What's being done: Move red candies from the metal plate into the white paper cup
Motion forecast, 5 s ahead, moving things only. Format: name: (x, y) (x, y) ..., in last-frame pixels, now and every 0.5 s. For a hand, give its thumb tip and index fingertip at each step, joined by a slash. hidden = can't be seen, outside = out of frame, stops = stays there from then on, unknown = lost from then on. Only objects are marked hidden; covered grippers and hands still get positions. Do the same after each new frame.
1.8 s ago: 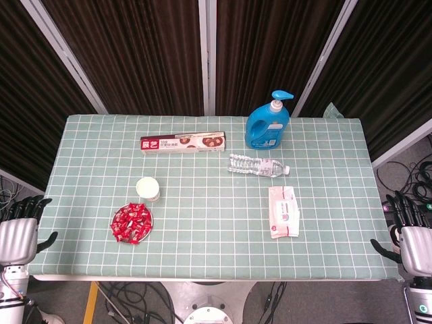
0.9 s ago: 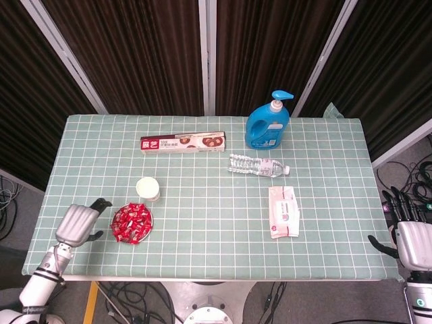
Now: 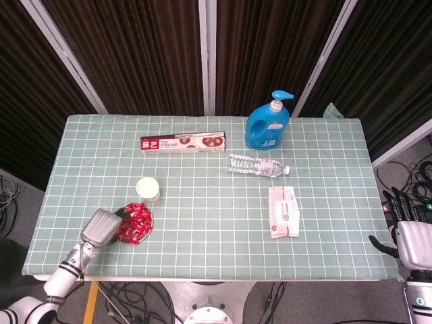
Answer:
red candy: (126, 232) (126, 232) (128, 230) (130, 227) (132, 217) (146, 188) (149, 189) stops
left robot hand: (116, 240)/(128, 215) (121, 238)/(132, 213) (132, 237)/(134, 213) (132, 235)/(134, 219) (131, 220)/(136, 213) (147, 192)/(153, 185) (146, 194)/(154, 183) (145, 194)/(154, 180) (126, 206)/(133, 186) (138, 234)/(145, 213) (134, 234)/(142, 215)

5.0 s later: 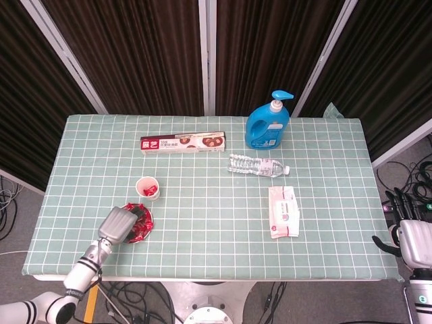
red candy: (138, 224) (138, 226) (138, 225) (140, 213) (147, 189) (148, 186) (152, 188) (153, 186) stops
left robot hand: (134, 234)/(142, 215) (134, 233)/(141, 219) (134, 231)/(140, 220) (138, 218)/(142, 208) (145, 194)/(150, 185) (144, 190)/(150, 181) (147, 193)/(153, 184) (147, 192)/(157, 177) (124, 201)/(132, 182) (114, 226)/(122, 203) (112, 232)/(120, 211)

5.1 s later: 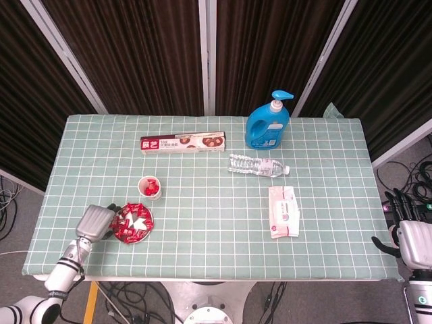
red candy: (114, 223) (117, 223) (119, 223) (122, 222) (128, 209) (142, 191) (148, 187) stops
red candy: (124, 233) (129, 231) (132, 229) (132, 229) (132, 229) (132, 229) (132, 229) (132, 229) (134, 228) stops
left robot hand: (112, 232)/(120, 212) (115, 230)/(122, 215) (117, 228)/(123, 217) (120, 227)/(125, 218) (126, 212)/(129, 205) (139, 196)/(146, 184) (132, 197)/(139, 181) (128, 220)/(134, 201) (132, 233)/(138, 217) stops

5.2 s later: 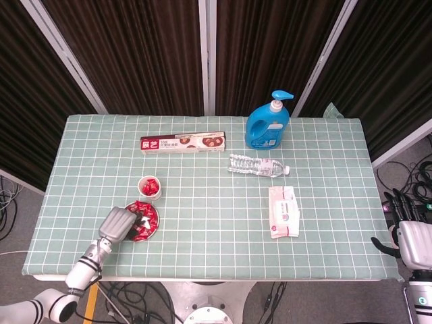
red candy: (137, 227) (136, 209) (148, 186) stops
red candy: hidden (132, 224) (132, 224) (132, 224) (132, 224) (132, 224) (132, 224) (132, 224) (138, 198) (153, 188) (151, 188)
left robot hand: (136, 232)/(140, 221) (134, 213)/(138, 205) (146, 190)/(150, 180) (140, 194)/(148, 175) (121, 220)/(127, 202) (126, 230)/(132, 212) (129, 230)/(134, 216) (130, 229)/(133, 219) (135, 201)/(138, 192) (149, 192)/(155, 182) (129, 200)/(135, 183)

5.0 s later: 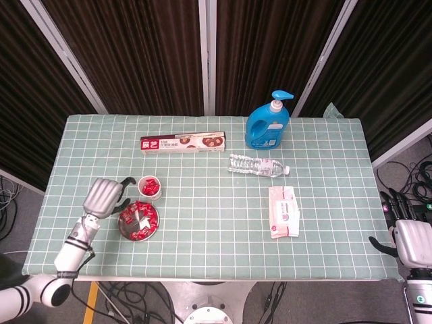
red candy: (127, 216) (127, 216) (129, 217) (129, 216) (135, 205) (145, 188) (145, 183) stops
red candy: (145, 207) (145, 207) (145, 207) (145, 207) (145, 207) (145, 207) (145, 207) (145, 207) (145, 207) (142, 210) (138, 214)
left robot hand: (129, 200)/(135, 183) (121, 221)/(129, 205) (124, 222)/(132, 209) (126, 220)/(131, 211) (133, 210)/(138, 200) (144, 194)/(150, 183) (145, 193)/(157, 169) (131, 215)/(138, 198) (131, 221)/(139, 202) (133, 223)/(140, 205) (134, 223)/(141, 206)

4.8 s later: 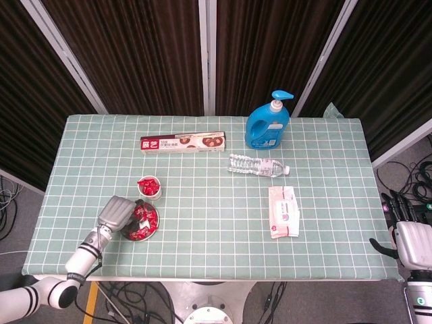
red candy: (139, 212) (136, 216) (135, 217) (134, 217) (133, 217) (138, 202) (147, 189) (151, 188) stops
left robot hand: (135, 222)/(142, 205) (132, 223)/(138, 209) (132, 224)/(137, 210) (132, 224)/(136, 211) (131, 223)/(134, 212) (137, 208)/(140, 198) (145, 195)/(150, 183) (140, 196)/(147, 180) (128, 210)/(135, 190) (134, 234)/(142, 217) (143, 242)/(151, 227)

